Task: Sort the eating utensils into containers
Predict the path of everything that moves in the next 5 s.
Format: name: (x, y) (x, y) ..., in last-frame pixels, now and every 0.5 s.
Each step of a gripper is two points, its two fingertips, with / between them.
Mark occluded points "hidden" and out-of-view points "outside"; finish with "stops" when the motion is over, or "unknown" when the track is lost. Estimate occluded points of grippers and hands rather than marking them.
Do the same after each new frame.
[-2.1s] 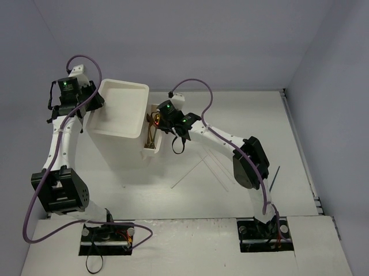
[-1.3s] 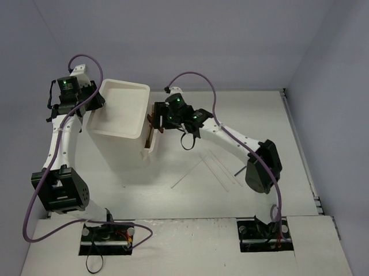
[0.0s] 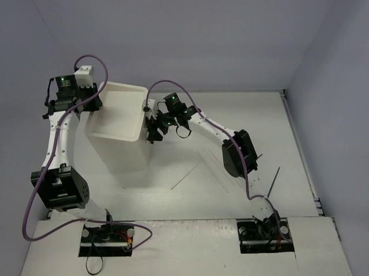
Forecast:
white drawer with brown handle: (135, 140) (135, 140) (135, 140) (135, 140) (135, 140) (135, 140) (141, 140) (156, 139) (160, 140) stops
robot's left gripper: (100, 103)/(103, 103) (99, 103)/(103, 103) (99, 103)/(102, 103) (99, 103)/(102, 103) (98, 103)/(102, 103) (98, 103)/(102, 103) (98, 103)/(102, 103) (98, 103)/(101, 103) (96, 103)/(102, 103) (108, 85)/(124, 87) (181, 143)/(193, 152)
robot's right gripper: (147, 140)/(150, 129) (157, 147)/(160, 137) (154, 143)/(157, 133) (150, 140)/(153, 131) (150, 142)/(152, 135) (150, 142)/(151, 139) (157, 141)/(157, 140) (180, 140)/(180, 139) (190, 134)/(194, 129) (216, 106)/(231, 102) (250, 120)/(274, 121)

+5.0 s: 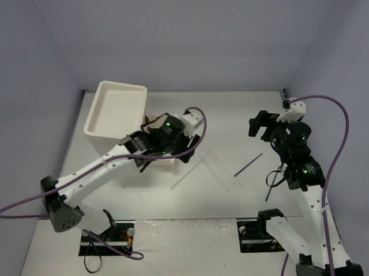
white chopstick: (189, 172) (189, 172) (189, 172) (189, 172) (187, 168) (181, 156) (163, 121) (162, 131) (160, 137) stops
robot's left gripper: (181, 144)/(193, 152) (191, 172)/(197, 176) (183, 172)/(189, 175) (187, 174)/(188, 175) (185, 173)/(186, 174) (185, 158)/(186, 158) (161, 127)/(163, 127) (161, 138)/(162, 138) (166, 140)/(175, 139) (188, 157)/(198, 157) (167, 133)/(184, 134)
robot's right gripper: (250, 120)/(274, 121) (248, 130)/(271, 133) (245, 133)/(268, 134) (245, 134)/(267, 135) (245, 134)/(267, 136) (245, 135)/(267, 136) (243, 136)/(266, 137) (243, 139)/(265, 140) (242, 140)/(264, 141) (238, 144)/(259, 144) (215, 169)/(232, 167)

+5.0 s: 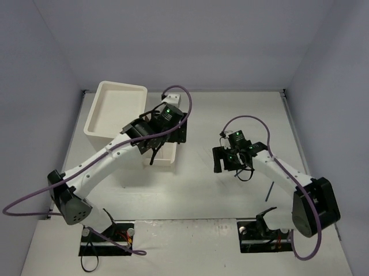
white chopstick: (213, 172) (213, 172) (203, 160) (183, 135) (164, 130) (163, 134) (162, 138) stops
white chopstick: (219, 166) (219, 166) (219, 166) (219, 166) (219, 166) (219, 166) (219, 166) (219, 166) (214, 166) (201, 155) (171, 117)
white chopstick: (225, 168) (225, 168) (225, 168) (225, 168) (225, 168) (225, 168) (225, 168) (225, 168) (229, 168) (234, 169) (234, 171)
robot's left gripper: (165, 132)/(182, 133) (119, 125)/(141, 126) (103, 136)/(126, 137) (89, 153)/(114, 153) (95, 162)/(118, 161) (100, 160)/(122, 160) stops
robot's right gripper: (215, 171)/(231, 168) (209, 176)/(216, 174) (206, 173)/(208, 173) (176, 122)/(178, 122) (162, 135)/(165, 135) (177, 135)/(187, 131) (214, 161)/(223, 159) (217, 164)/(223, 163) (218, 166)/(221, 166) (199, 157)/(201, 157) (163, 115)/(165, 115)

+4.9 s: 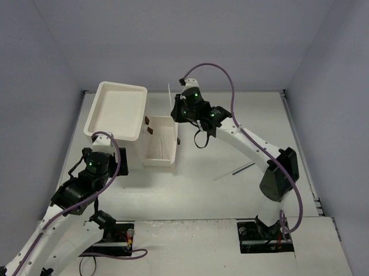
white chopstick: (172, 112) (163, 135) (165, 137) stops
white chopstick: (234, 171) (234, 171) (234, 171) (233, 170) (232, 169) (232, 168) (232, 168) (232, 168) (228, 167) (188, 133) (164, 126)
robot's right gripper: (172, 114)/(173, 114) (167, 131)/(177, 131) (227, 147)/(236, 152) (225, 164)/(231, 168) (224, 169)/(228, 173) (231, 158)/(235, 160) (236, 160)/(240, 161) (227, 164)/(233, 164) (229, 166)/(231, 166) (187, 125)/(189, 125) (159, 127)/(163, 126)

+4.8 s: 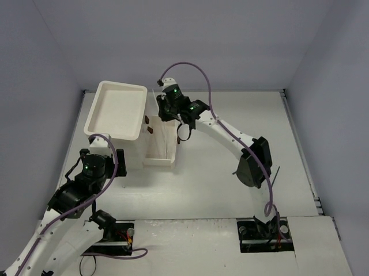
white chopstick: (160, 116) (168, 137) (169, 138) (169, 139) stops
dark blue chopstick: (248, 166) (248, 166) (248, 166) (248, 165) (241, 158) (198, 131) (168, 134) (172, 141) stops
robot's left gripper: (101, 160)/(123, 160) (101, 160)/(123, 160) (101, 160)/(124, 160) (102, 160)/(124, 160) (102, 160)/(124, 160) (102, 160)/(124, 160) (102, 160)/(124, 160) (102, 160)/(124, 160) (101, 160)/(123, 160) (107, 160)/(129, 161) (113, 153)/(135, 156)
robot's right gripper: (160, 115)/(162, 115) (169, 133)/(179, 130) (234, 146)/(247, 150) (248, 161)/(256, 166) (245, 164)/(246, 165) (192, 115)/(194, 115) (162, 132)/(171, 129) (223, 141)/(236, 144) (265, 160)/(276, 170) (272, 153)/(284, 164) (273, 153)/(282, 162)

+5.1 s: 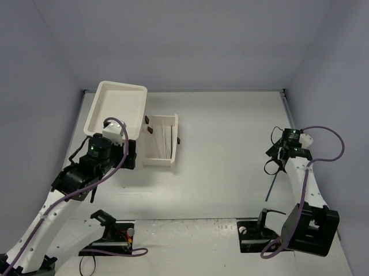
dark blue chopstick: (273, 184) (273, 184) (270, 181) (252, 168) (231, 155) (198, 130) (163, 130) hidden hidden hidden hidden
robot's left gripper: (114, 150)/(135, 154) (114, 147)/(136, 150) (114, 147)/(135, 151) (110, 147)/(132, 150) (103, 155)/(126, 157) (103, 157)/(125, 159) (101, 145)/(125, 145) (99, 116)/(124, 115) (81, 101)/(103, 97) (89, 102)/(109, 102) (98, 103)/(103, 103)
robot's right gripper: (272, 156)/(282, 165) (269, 172)/(278, 181) (268, 171)/(275, 179) (260, 163)/(262, 164) (237, 154)/(238, 154) (204, 124)/(206, 124) (158, 120)/(164, 121) (175, 118)/(186, 118) (198, 132)/(208, 126) (192, 143)/(202, 132) (175, 152)/(181, 138)

